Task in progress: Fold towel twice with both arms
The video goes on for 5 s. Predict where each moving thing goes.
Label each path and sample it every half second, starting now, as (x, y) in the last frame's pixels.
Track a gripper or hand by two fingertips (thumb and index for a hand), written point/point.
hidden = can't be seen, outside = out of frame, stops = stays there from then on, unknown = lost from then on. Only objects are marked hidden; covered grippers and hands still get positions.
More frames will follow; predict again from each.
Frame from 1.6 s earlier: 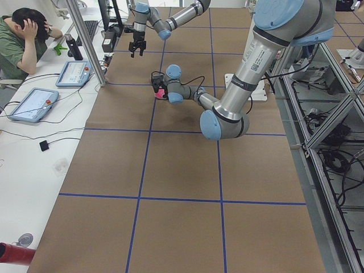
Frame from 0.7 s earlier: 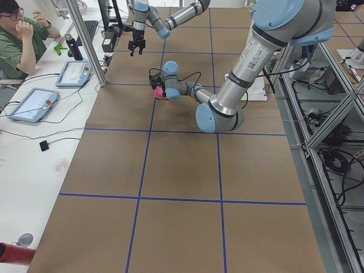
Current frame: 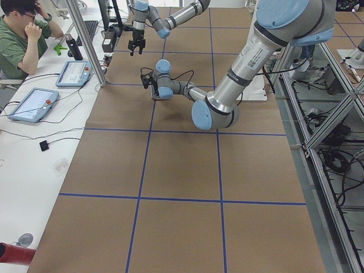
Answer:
grey and pink towel: (163, 88) (163, 88) (163, 88) (163, 88) (163, 88) (163, 88) (163, 88) (163, 88) (162, 84) (162, 79) (168, 79)
hand on the left: (31, 26)/(32, 22) (40, 36)/(43, 36) (48, 46)/(52, 49) stops
robot's left gripper: (156, 93)/(152, 81) (150, 90)/(145, 78) (144, 88)/(139, 76) (144, 89)/(139, 76) (143, 89)/(139, 76) (143, 89)/(139, 76) (143, 89)/(138, 77) (143, 89)/(138, 77) (142, 89)/(138, 77) (141, 88)/(136, 76) (138, 88)/(133, 75)
robot's right gripper: (133, 55)/(141, 53) (137, 53)/(144, 52) (150, 55)/(156, 53) (160, 68)/(165, 65) (164, 73)/(169, 70) (164, 74)/(169, 70) (164, 74)/(169, 71) (165, 75)/(168, 72) (164, 72)/(164, 72) (163, 61)/(163, 61) (171, 58)/(171, 58)

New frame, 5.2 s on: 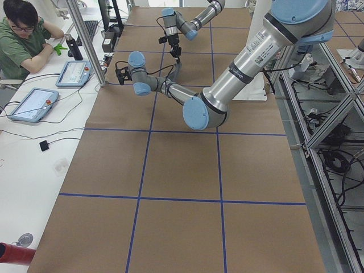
grey and pink towel: (171, 79) (179, 82) (182, 83) (184, 84) stops
hand on the left: (48, 46)/(52, 49) (48, 46)/(52, 49) (47, 43)/(51, 46) (46, 40)/(50, 42) (44, 37)/(49, 38) (43, 32)/(47, 34) (41, 28)/(45, 29) (40, 25)/(44, 26) (41, 29)/(46, 31) stops
hand on the right: outside outside outside outside (32, 11)/(28, 5) (39, 16)/(35, 10) (45, 21)/(41, 14) (49, 27)/(46, 20) (44, 36)/(41, 31) (41, 40)/(38, 36) (41, 40)/(38, 36)
robot's left gripper: (137, 89)/(132, 76) (136, 91)/(132, 79) (137, 93)/(133, 80) (147, 92)/(142, 79) (165, 87)/(159, 75) (191, 87)/(185, 76) (208, 91)/(202, 80) (211, 92)/(205, 82) (210, 92)/(205, 83) (206, 90)/(202, 83) (205, 89)/(201, 82)
robot's right gripper: (178, 61)/(178, 61) (193, 72)/(194, 72) (196, 77)/(198, 75) (181, 69)/(187, 68) (167, 57)/(172, 56) (163, 53)/(168, 52) stops

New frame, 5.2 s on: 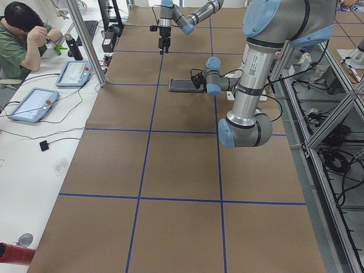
grey and pink towel: (187, 85) (187, 85) (186, 85) (182, 85) (176, 85) (174, 85) stops
robot's left gripper: (205, 89)/(201, 83) (204, 89)/(201, 83) (202, 84)/(202, 84) (191, 79)/(191, 79) (180, 78)/(180, 77) (175, 75)/(175, 75) (171, 74)/(171, 74) (168, 79)/(167, 79) (167, 81)/(167, 81) (169, 83)/(165, 77) (164, 80)/(156, 70)

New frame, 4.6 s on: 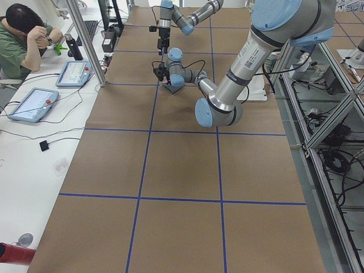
robot's left gripper: (168, 82)/(163, 75) (161, 80)/(154, 69) (158, 83)/(152, 72) (157, 86)/(151, 75) (157, 88)/(151, 77) stops
robot's right gripper: (161, 54)/(166, 53) (161, 54)/(165, 53) (164, 62)/(165, 60) (170, 73)/(170, 70) (171, 76)/(169, 72) (169, 78)/(168, 76) (169, 79)/(168, 77) (170, 80)/(168, 77) stops

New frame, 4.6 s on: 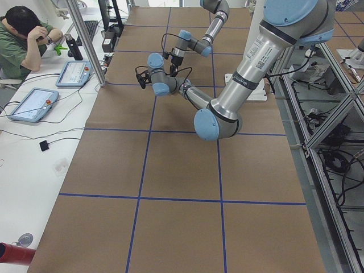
robot's left gripper: (158, 91)/(152, 80) (158, 91)/(152, 79) (158, 91)/(152, 79) (158, 90)/(152, 79) (158, 90)/(152, 79) (158, 90)/(152, 79) (156, 90)/(151, 78) (151, 93)/(146, 81) (149, 96)/(144, 83) stops
robot's right gripper: (171, 80)/(171, 80) (169, 78)/(169, 78) (167, 76)/(167, 76) (168, 76)/(168, 76) (170, 75)/(170, 75) (171, 75)/(170, 73) (167, 71)/(166, 68) (168, 76)/(167, 73) (171, 83)/(171, 81) (171, 87)/(171, 84) (170, 88)/(170, 85)

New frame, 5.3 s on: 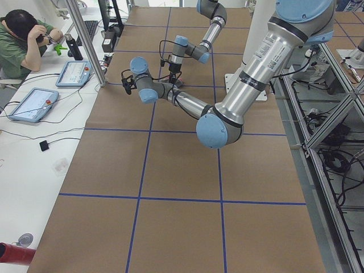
robot's left gripper: (148, 97)/(143, 84) (148, 97)/(142, 84) (146, 102)/(142, 88) (141, 119)/(140, 104) (131, 156)/(136, 139) (120, 185)/(130, 167) (123, 181)/(135, 163) (139, 199)/(150, 180) (146, 199)/(155, 180) (149, 196)/(155, 176) (149, 195)/(155, 175)
robot's right gripper: (170, 89)/(170, 87) (171, 91)/(170, 87) (164, 81)/(164, 78) (154, 55)/(156, 53) (150, 34)/(151, 30) (155, 15)/(154, 9) (165, 11)/(164, 5) (174, 8)/(175, 4) (182, 8)/(183, 5) (181, 4)/(182, 0) (181, 1)/outside

